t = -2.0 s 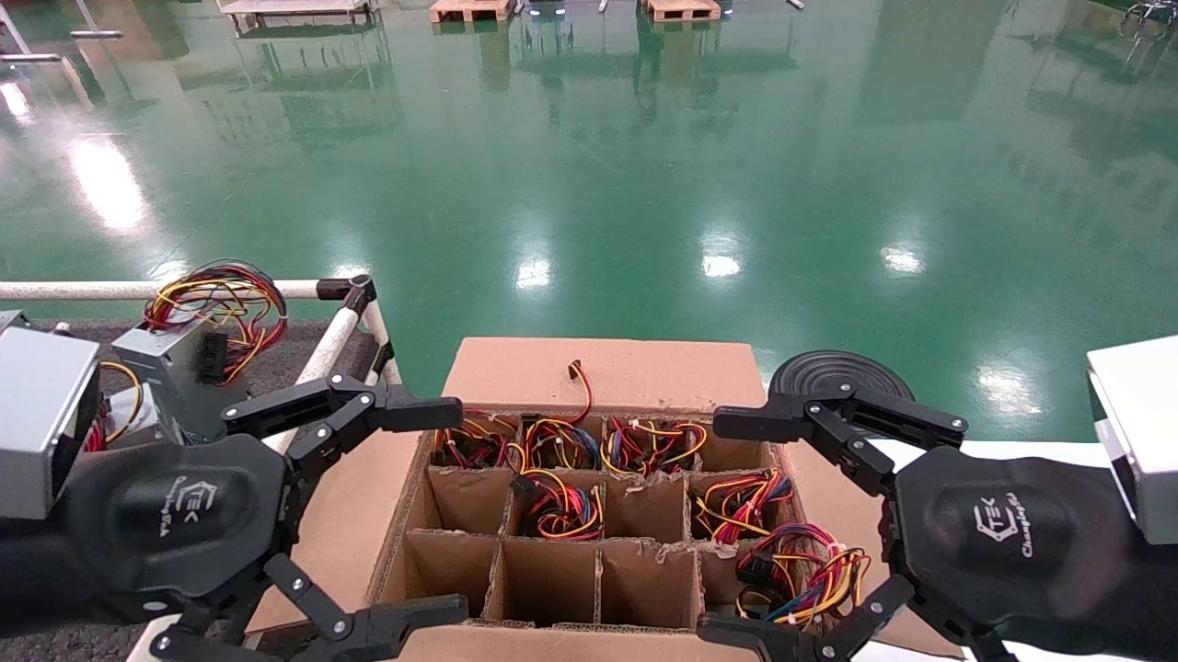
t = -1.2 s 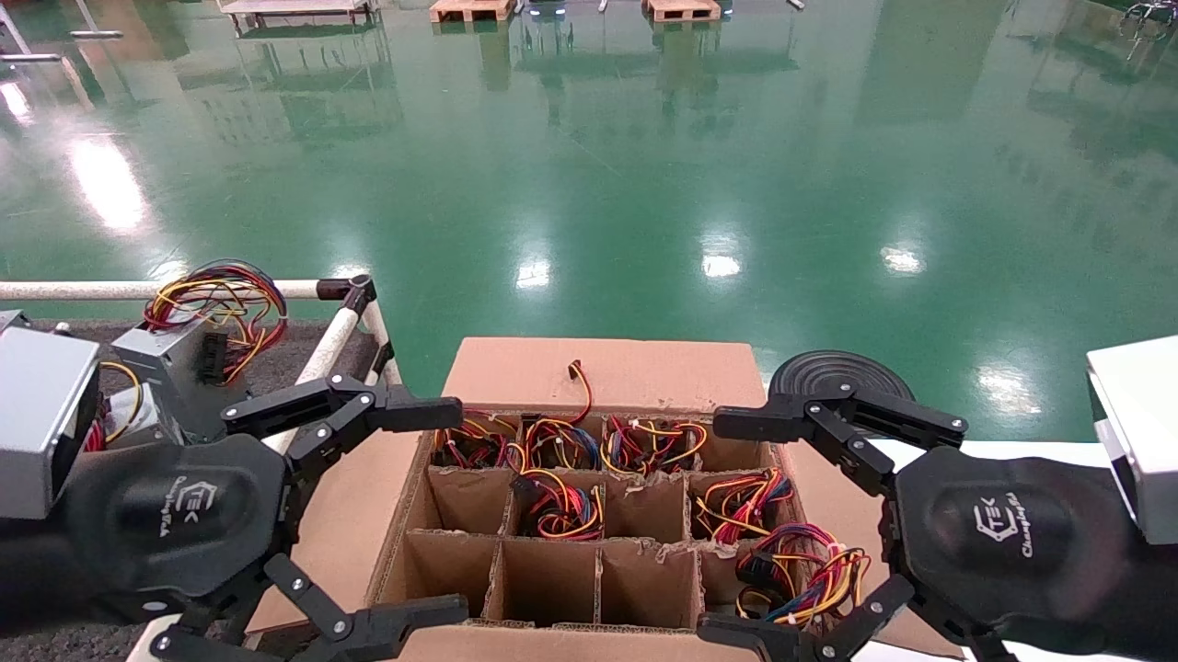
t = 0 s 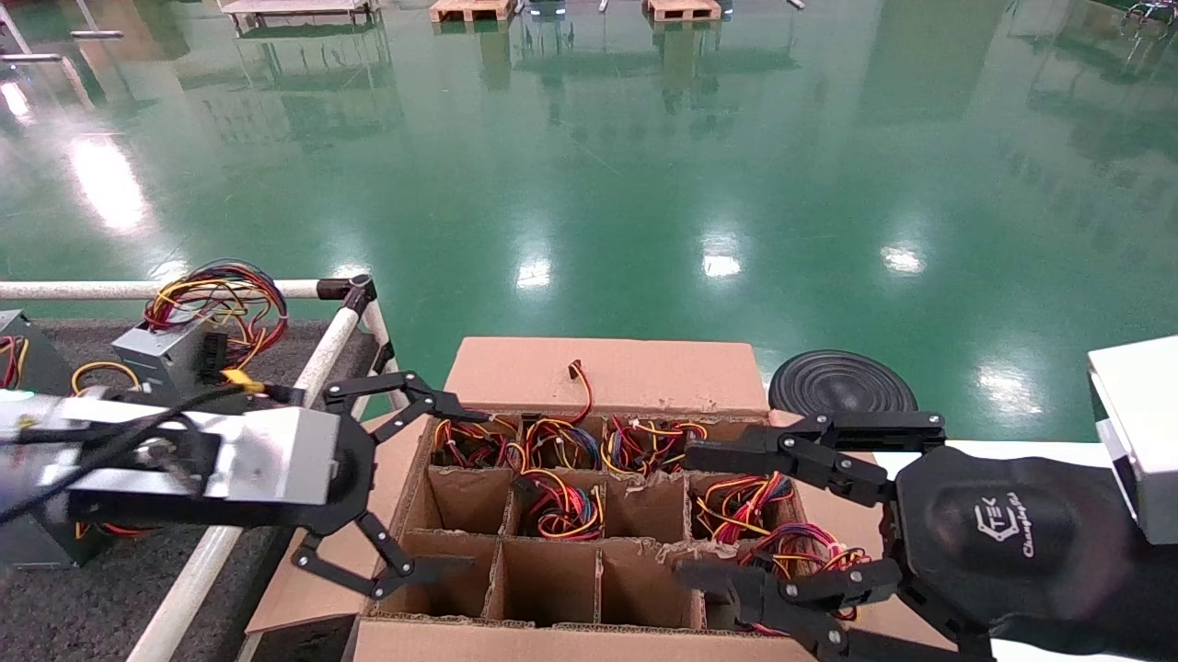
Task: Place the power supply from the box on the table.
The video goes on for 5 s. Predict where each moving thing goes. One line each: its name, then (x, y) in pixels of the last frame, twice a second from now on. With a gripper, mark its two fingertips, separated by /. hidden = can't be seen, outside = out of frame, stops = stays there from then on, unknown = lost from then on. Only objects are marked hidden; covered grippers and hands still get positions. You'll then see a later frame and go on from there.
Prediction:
robot's left gripper: (468, 562)/(479, 448) (485, 558)/(510, 458) (494, 551)/(520, 457) (492, 522)/(524, 437) (498, 499)/(536, 424) (515, 508)/(556, 434) (521, 524)/(563, 452) (524, 534)/(565, 463) (528, 531)/(569, 460) (535, 534)/(576, 463) (543, 538)/(584, 468)
robot's right gripper: (833, 636)/(832, 492) (815, 592)/(816, 521) (810, 565)/(810, 544) stops

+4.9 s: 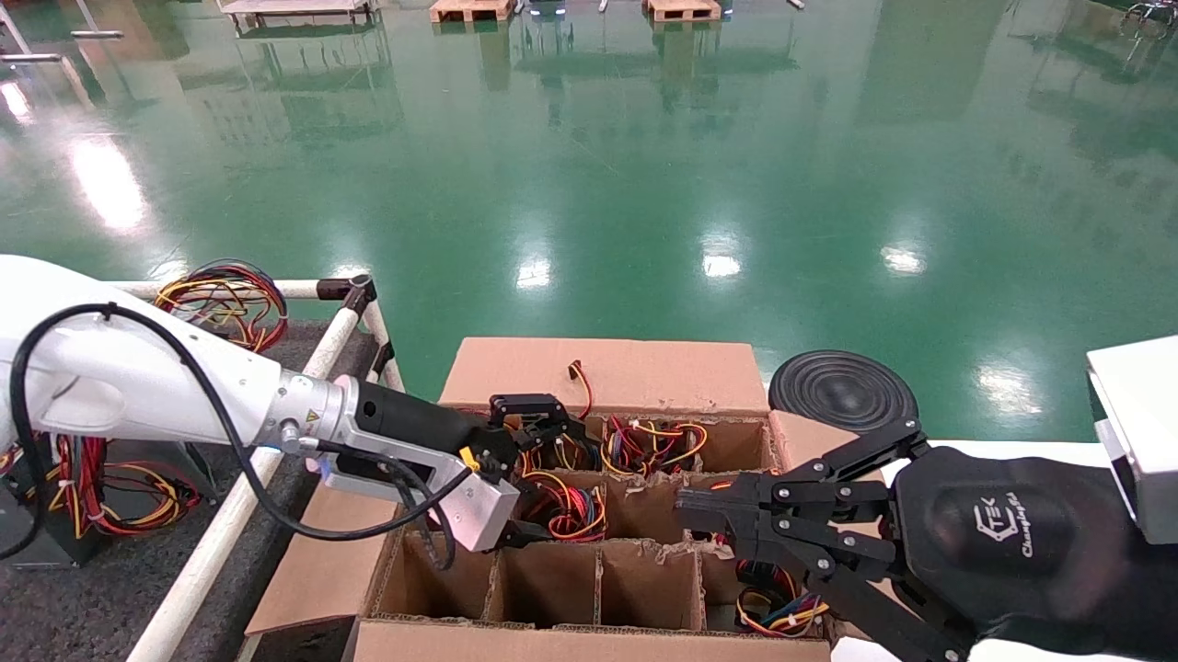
grey power supply with fan grille and coloured wires: (560, 524) (562, 524) (563, 526) (563, 524) (563, 523) (563, 521) (564, 516) (572, 488) (586, 414) (593, 305) (468, 223)
robot's left gripper: (541, 537)/(582, 467) (549, 544)/(590, 475) (552, 545)/(593, 477) (560, 537)/(593, 482) (573, 518)/(589, 489) (580, 502)/(585, 494) (585, 477)/(587, 474) (605, 369)/(606, 365) (616, 232)/(618, 227) (583, 100)/(584, 94) outside

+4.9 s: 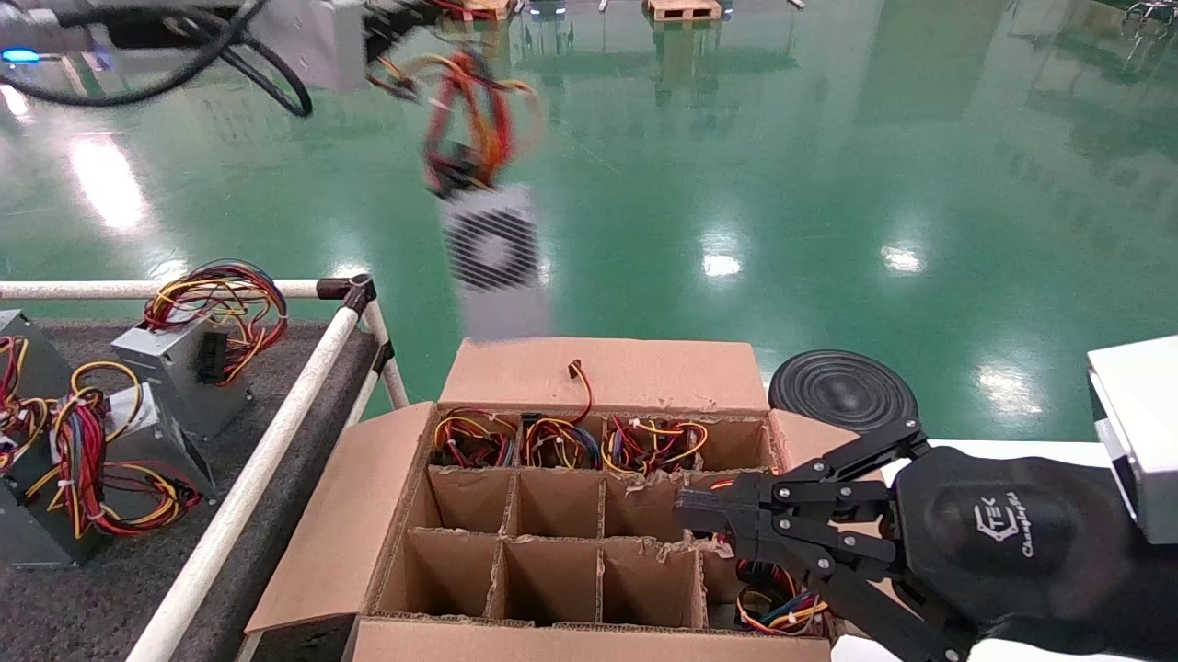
grey power supply with fan grille and coloured wires: (491, 235) (376, 172) (272, 143) (182, 163) (92, 184) (37, 217) (33, 268) (91, 287) (94, 307) (115, 329) (121, 333)
grey power supply with coiled wires: (195, 360) (195, 360) (195, 360) (195, 360) (195, 360) (207, 364) (235, 373) (247, 378) stops
robot's left gripper: (468, 7)/(469, 1) outside outside outside outside outside outside outside outside (24, 189)/(24, 185) (40, 219)/(40, 215)

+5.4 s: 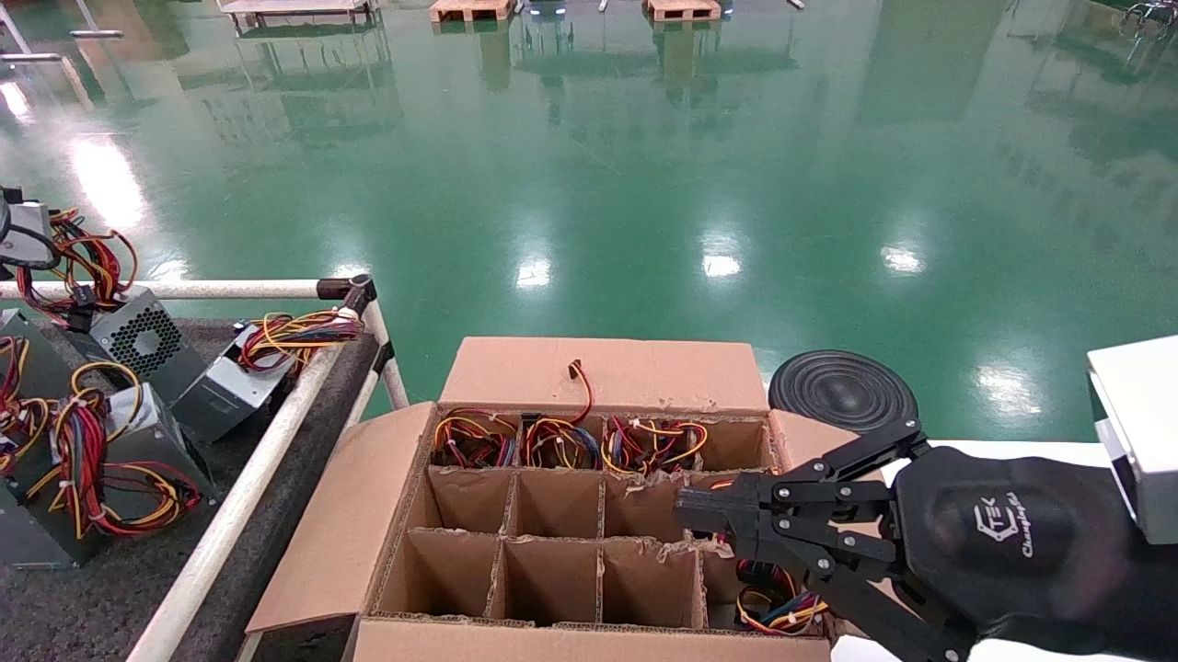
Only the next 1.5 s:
robot's left gripper: (49, 230)/(49, 226) (63, 237)/(62, 226) (93, 239)/(90, 203) (163, 215)/(154, 144)

